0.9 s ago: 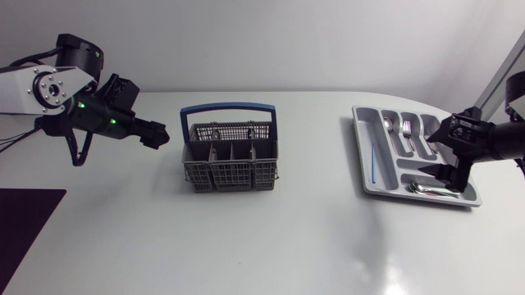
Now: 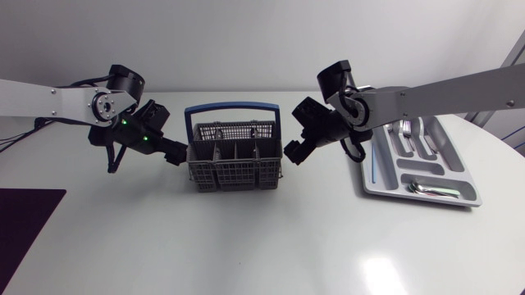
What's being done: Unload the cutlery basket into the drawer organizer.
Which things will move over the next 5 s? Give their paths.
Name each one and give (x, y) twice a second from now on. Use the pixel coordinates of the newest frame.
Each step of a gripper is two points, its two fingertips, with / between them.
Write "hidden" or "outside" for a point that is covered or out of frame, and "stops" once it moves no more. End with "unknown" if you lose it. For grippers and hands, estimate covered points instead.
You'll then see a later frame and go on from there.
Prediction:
robot's left gripper: (164, 148)/(190, 159) (172, 145)/(197, 157) (175, 147)/(200, 160) (170, 146)/(196, 158) (168, 145)/(194, 158) (134, 128)/(164, 139) (102, 114)/(138, 127) (95, 124)/(134, 138) (83, 139)/(127, 153) (73, 156)/(119, 165) (69, 175)/(114, 180)
robot's right gripper: (284, 156)/(303, 138) (287, 161)/(306, 143) (291, 161)/(311, 144) (289, 162)/(309, 144) (293, 163)/(314, 144) (331, 142)/(357, 124) (372, 137)/(406, 121) (402, 151)/(442, 136) (419, 152)/(468, 139) (427, 160)/(482, 151) (420, 174)/(471, 171)

